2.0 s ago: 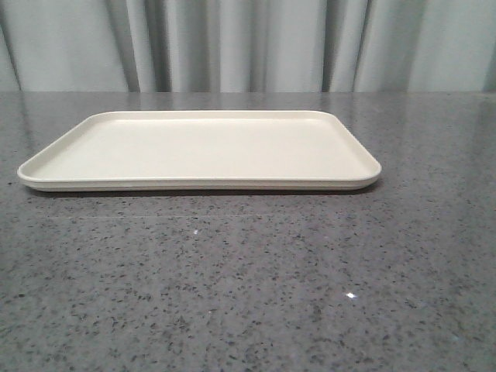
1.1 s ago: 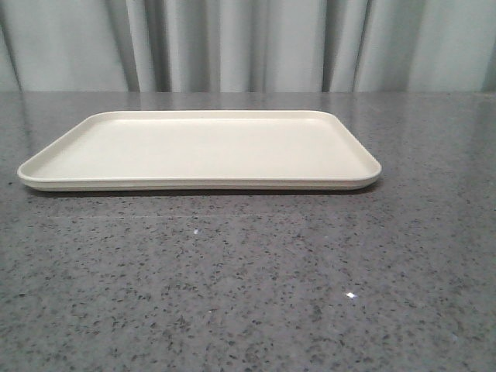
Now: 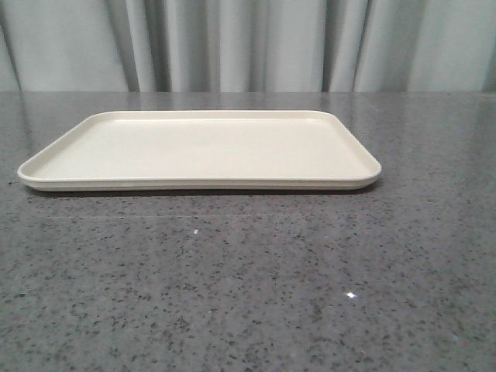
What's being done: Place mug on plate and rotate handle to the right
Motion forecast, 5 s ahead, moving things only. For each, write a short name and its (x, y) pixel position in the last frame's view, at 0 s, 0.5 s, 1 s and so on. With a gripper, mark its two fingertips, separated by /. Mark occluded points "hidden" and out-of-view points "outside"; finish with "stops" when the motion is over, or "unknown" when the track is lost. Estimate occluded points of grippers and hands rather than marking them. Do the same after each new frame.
white smiley mug with black handle: hidden hidden hidden hidden hidden hidden (8, 45) (82, 51) (137, 78) (191, 105) (192, 111)

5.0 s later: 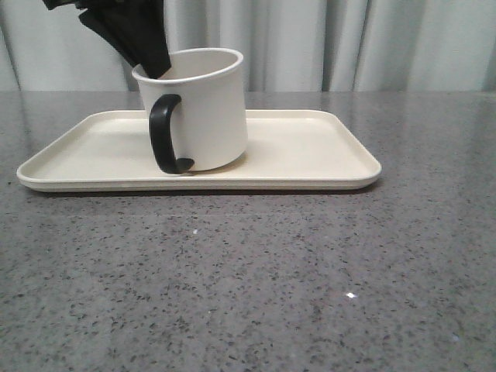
left gripper: (159, 77)/(150, 77) (158, 77)/(150, 78) (161, 71)/(147, 72) (164, 62)/(143, 63) outside outside outside outside outside outside outside

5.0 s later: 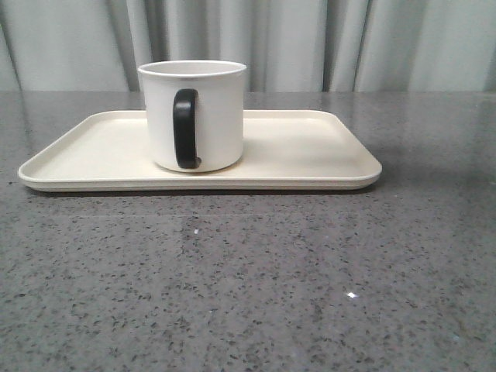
white smiley mug with black handle: (193, 115) (193, 115) (193, 115) (193, 115) (193, 115) (195, 114) (202, 88) (212, 48) (222, 9) (221, 36) (218, 74)
right gripper: outside outside (217, 44)/(266, 59) (207, 66)/(256, 81) (205, 73)/(253, 88) (207, 86)/(247, 103) outside outside outside outside (204, 65)/(211, 64)

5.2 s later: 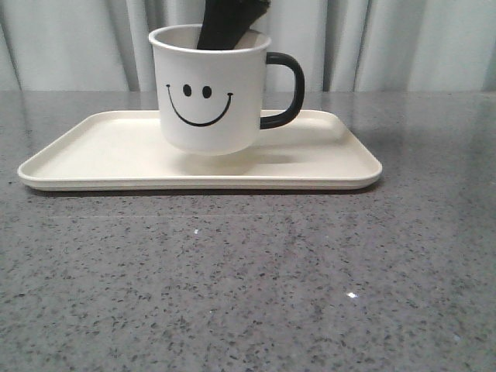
white smiley mug with black handle: (217, 89) (209, 112) (204, 112) (202, 114) (201, 113) (201, 114) (201, 115) (200, 117) stops
right gripper: (204, 65)/(211, 64) (194, 90)/(202, 89) (188, 89)/(196, 89) (186, 91)/(194, 90) (186, 91)/(194, 90) (187, 92)/(195, 91) (188, 93)/(196, 92) (185, 93)/(194, 91) (182, 91)/(193, 89) outside outside

